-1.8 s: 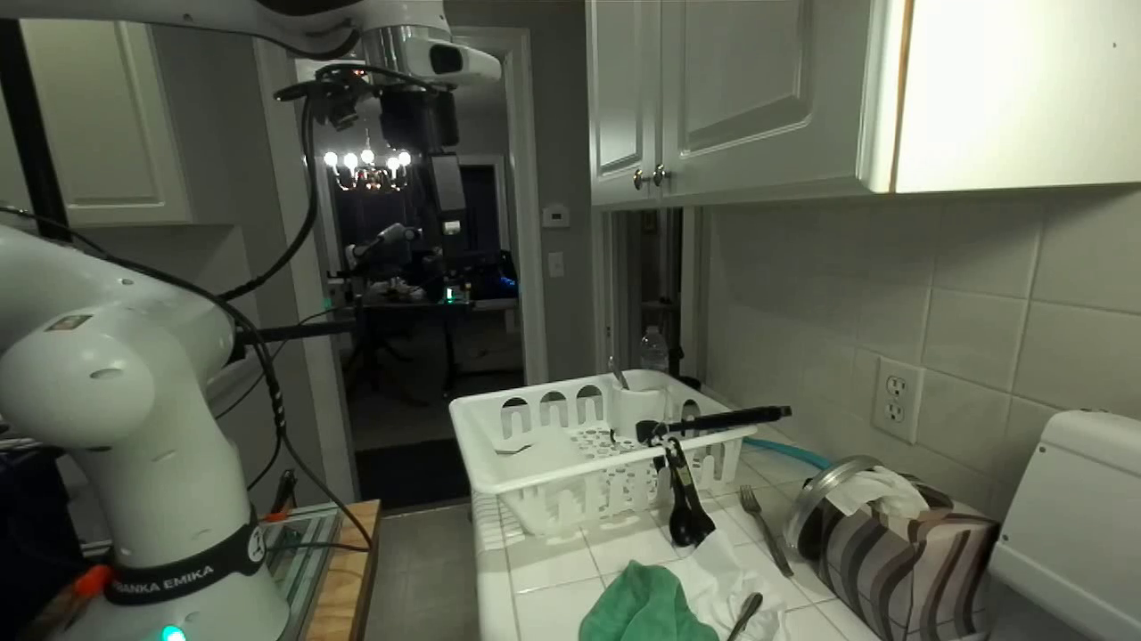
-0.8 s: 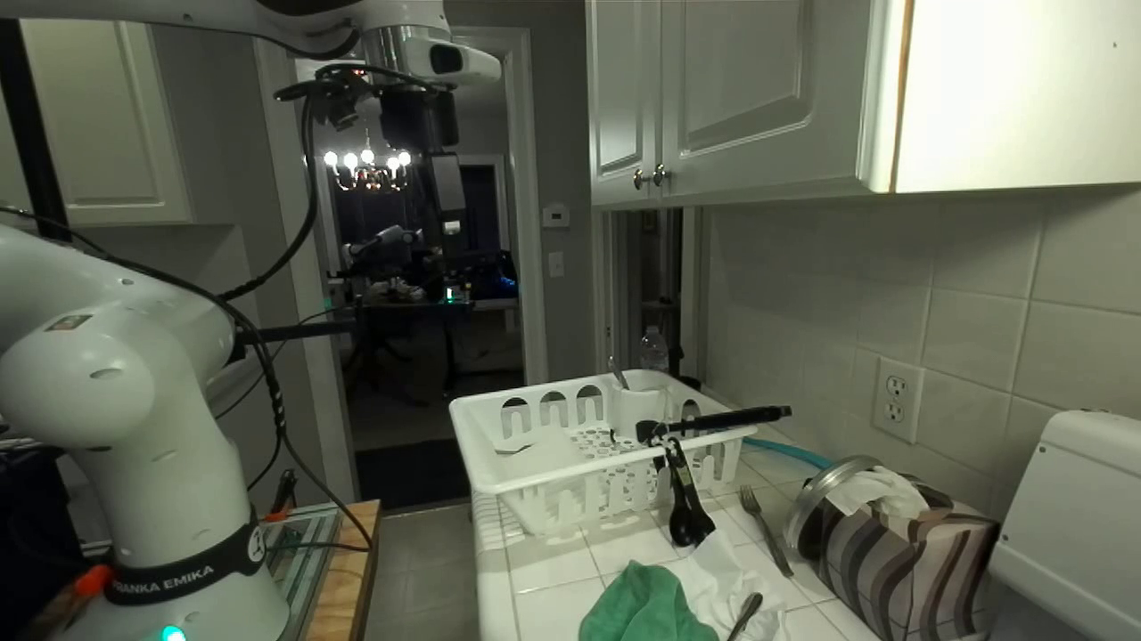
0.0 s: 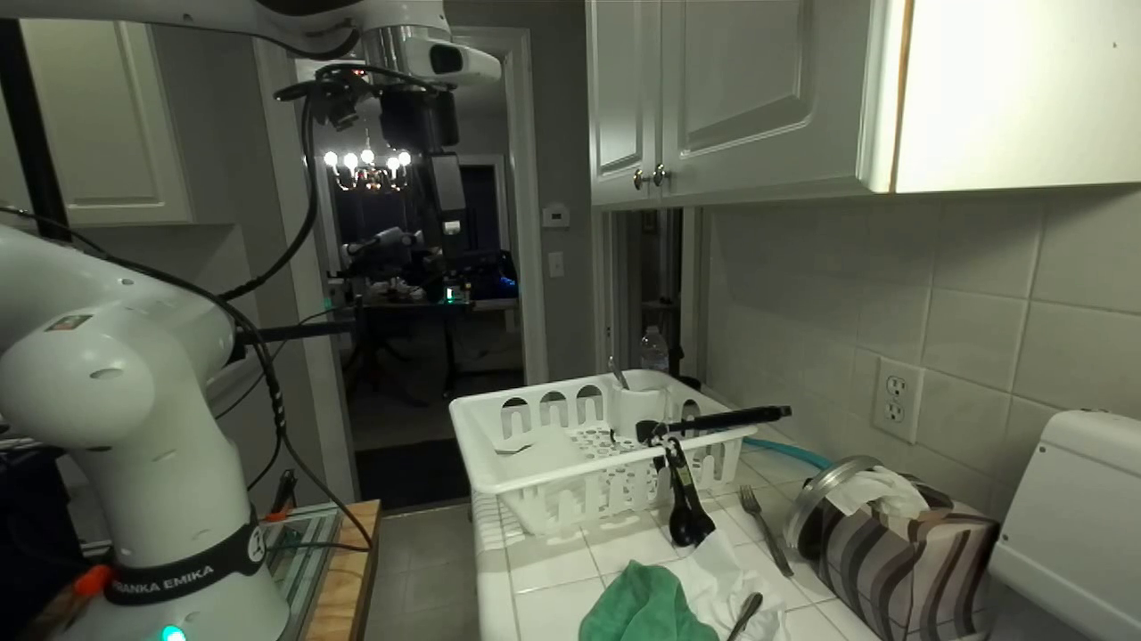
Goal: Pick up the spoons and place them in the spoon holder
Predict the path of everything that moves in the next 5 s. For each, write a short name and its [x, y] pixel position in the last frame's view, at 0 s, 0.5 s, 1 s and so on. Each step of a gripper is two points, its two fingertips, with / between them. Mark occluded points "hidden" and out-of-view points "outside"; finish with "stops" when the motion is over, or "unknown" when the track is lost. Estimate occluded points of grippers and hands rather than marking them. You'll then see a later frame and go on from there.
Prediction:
black measuring spoons: [686, 500] [686, 500] [686, 500] [686, 500] [686, 500] [686, 500] [686, 500] [686, 500] [686, 499] [684, 489] [679, 468]
gripper: [450, 255]/[434, 247] [450, 255]/[434, 247] [475, 269]/[461, 261] [607, 330]/[572, 322] [654, 389]/[617, 379] [668, 411]/[635, 399] [666, 435]/[638, 423] [657, 446]/[646, 440] [651, 440]/[649, 439] [647, 435]/[644, 434] [638, 412]/[635, 411]

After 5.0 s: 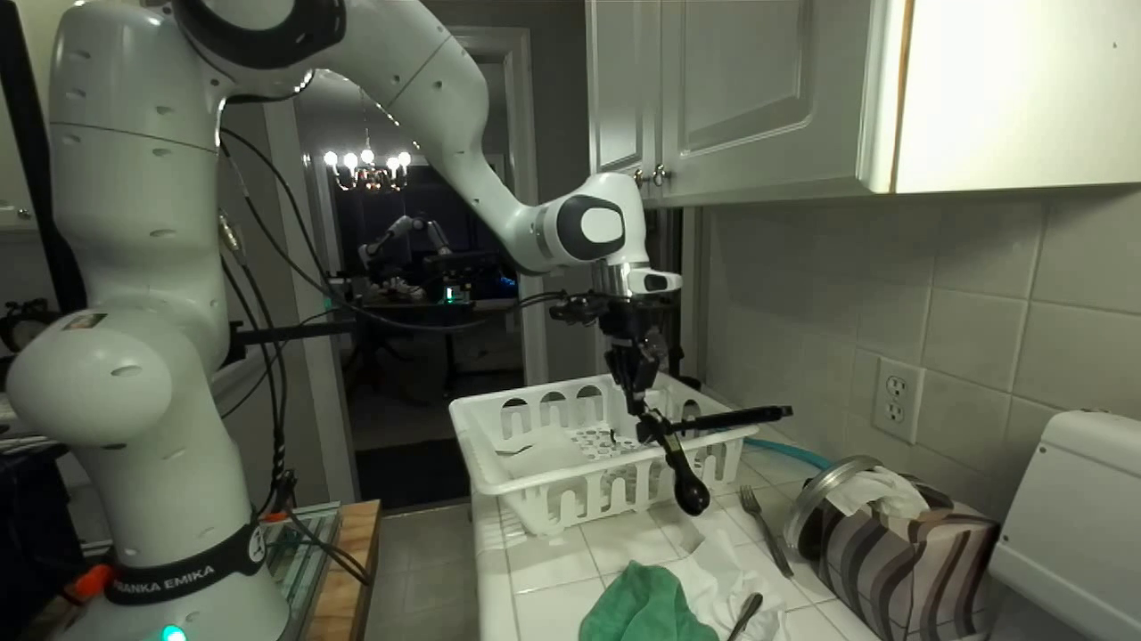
black measuring spoons: [679, 468] [667, 441] [661, 434] [668, 413] [676, 391] [684, 371] [673, 359] [654, 352] [647, 355] [638, 368] [636, 379]
gripper: [638, 412]/[635, 411] [616, 385]/[614, 384] [626, 377]/[624, 377] [639, 351]/[636, 353] [664, 333]/[661, 335] [670, 320]/[667, 322] [656, 309]/[654, 311] [644, 300]/[642, 303] [638, 303]/[636, 306] [626, 320]/[624, 322] [616, 337]/[612, 339]

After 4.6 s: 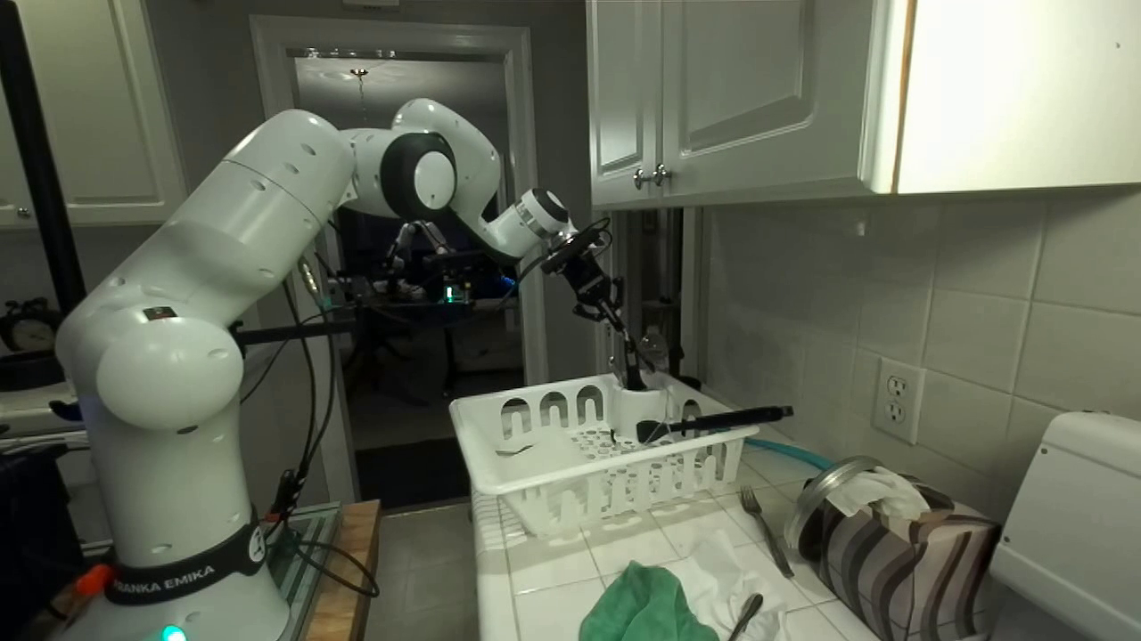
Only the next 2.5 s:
gripper: [623, 324]/[621, 326] [619, 338]/[613, 341] [632, 334]/[604, 346] [626, 327]/[592, 342] [576, 336]/[555, 343] [518, 358]/[517, 358]

